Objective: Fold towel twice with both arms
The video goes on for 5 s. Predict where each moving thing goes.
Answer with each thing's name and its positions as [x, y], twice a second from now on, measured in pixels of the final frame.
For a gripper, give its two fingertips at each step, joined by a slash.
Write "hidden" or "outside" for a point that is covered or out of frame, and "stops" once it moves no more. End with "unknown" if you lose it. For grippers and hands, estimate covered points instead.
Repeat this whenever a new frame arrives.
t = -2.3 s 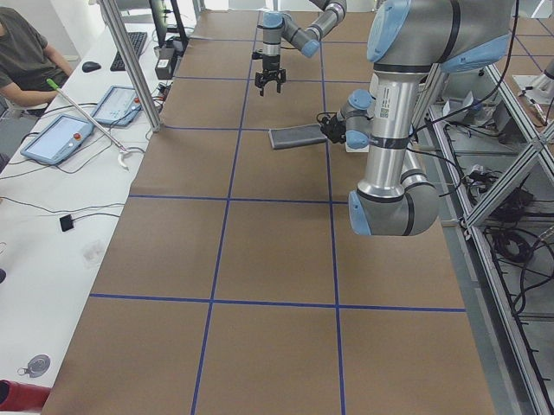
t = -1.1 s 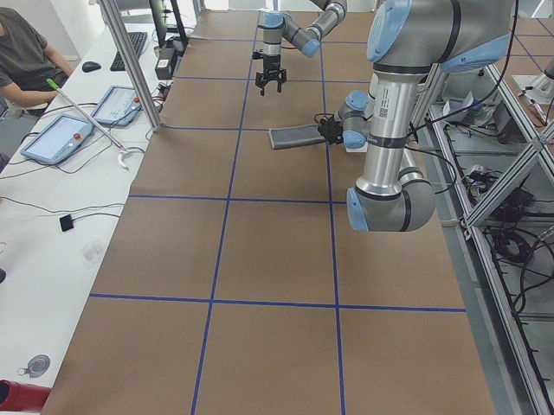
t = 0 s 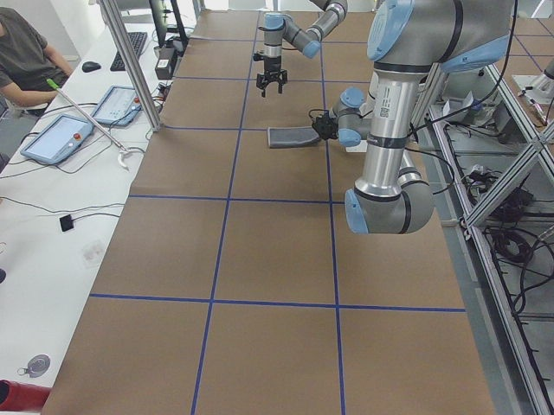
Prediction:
grey towel with pink underside: [295, 137] [289, 137] [284, 138] [282, 138] [280, 137] [279, 135] [276, 133] [271, 132] stops
robot's left gripper: [320, 136]/[320, 136] [311, 138]/[311, 138] [304, 142]/[304, 141] [302, 145]/[302, 145] [300, 144]/[300, 144] [290, 129]/[290, 129] [271, 118]/[271, 118] [258, 118]/[258, 118] [254, 123]/[249, 116] [253, 122]/[242, 106] [260, 133]/[249, 117]
robot's right gripper: [264, 98]/[279, 95] [263, 97]/[279, 94] [263, 97]/[278, 94] [263, 96]/[278, 93] [262, 95]/[277, 92] [255, 86]/[270, 83] [253, 82]/[267, 78] [253, 82]/[267, 78] [253, 82]/[267, 79] [250, 85]/[265, 82] [246, 90]/[261, 87]

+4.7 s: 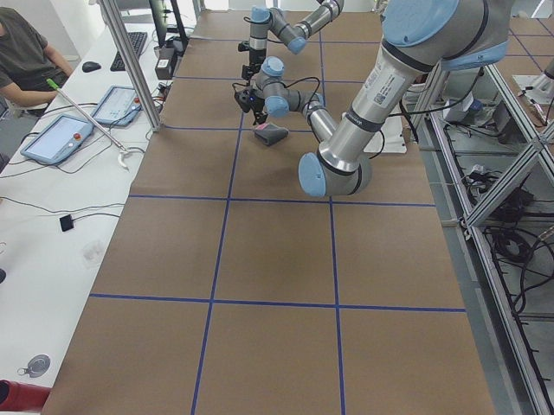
robot's left gripper: [254, 125]/[243, 110] [263, 132]/[253, 116] [265, 133]/[254, 118] [266, 140]/[255, 126] [270, 146]/[259, 132] [273, 144]/[263, 129] [268, 142]/[256, 126] [263, 150]/[253, 132] [260, 152]/[251, 135] stops
robot's right gripper: [248, 89]/[263, 85] [246, 90]/[260, 87] [245, 87]/[259, 84] [245, 87]/[259, 84] [245, 87]/[259, 84] [245, 88]/[259, 85] [246, 90]/[260, 87] [247, 97]/[260, 94] [248, 106]/[260, 103] [251, 117]/[259, 112] [254, 123]/[256, 117]

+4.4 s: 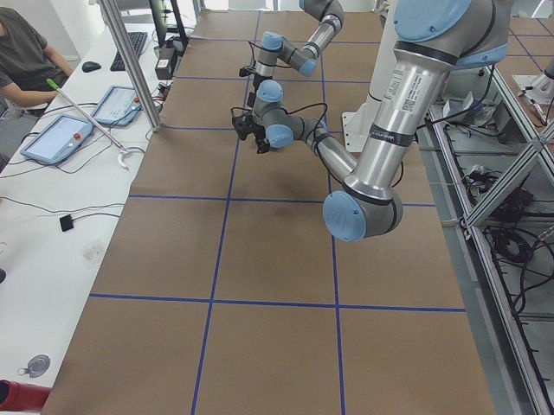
robot's right gripper: [250, 115]/[259, 110] [254, 122]/[257, 117] [254, 125]/[254, 121] [253, 128]/[253, 124] [256, 130]/[255, 126] [256, 129]/[256, 127] [256, 128]/[256, 128] [258, 124]/[258, 124] stops

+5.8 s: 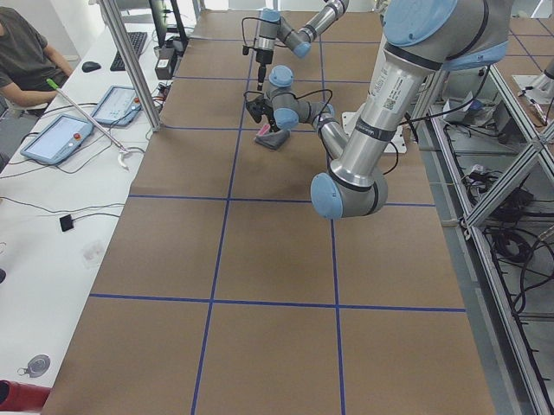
robot's left gripper: [270, 132]/[259, 115] [269, 131]/[258, 115] [266, 136]/[256, 121] [262, 138]/[253, 123] [257, 139]/[247, 123] [244, 144]/[234, 128] [241, 157]/[232, 139] [237, 179]/[236, 161] [230, 219]/[237, 199] [221, 248]/[230, 223] [215, 276]/[222, 247]
robot's right gripper: [259, 92]/[260, 88] [254, 76]/[257, 72] [253, 73]/[256, 70] [253, 73]/[256, 70] [253, 74]/[256, 70] [248, 68]/[253, 65] [243, 59]/[249, 55] [242, 49]/[247, 43] [250, 37]/[251, 29] [253, 24]/[253, 17] [252, 24]/[252, 17]

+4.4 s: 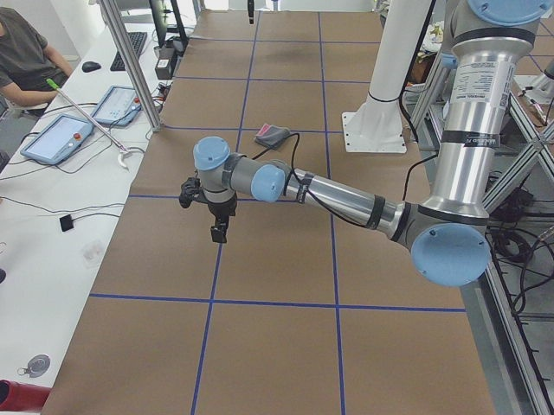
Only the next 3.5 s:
robot's left gripper: [223, 242]/[232, 218] [215, 274]/[223, 245] [210, 275]/[218, 245] [206, 270]/[215, 241] [204, 266]/[213, 237] stops

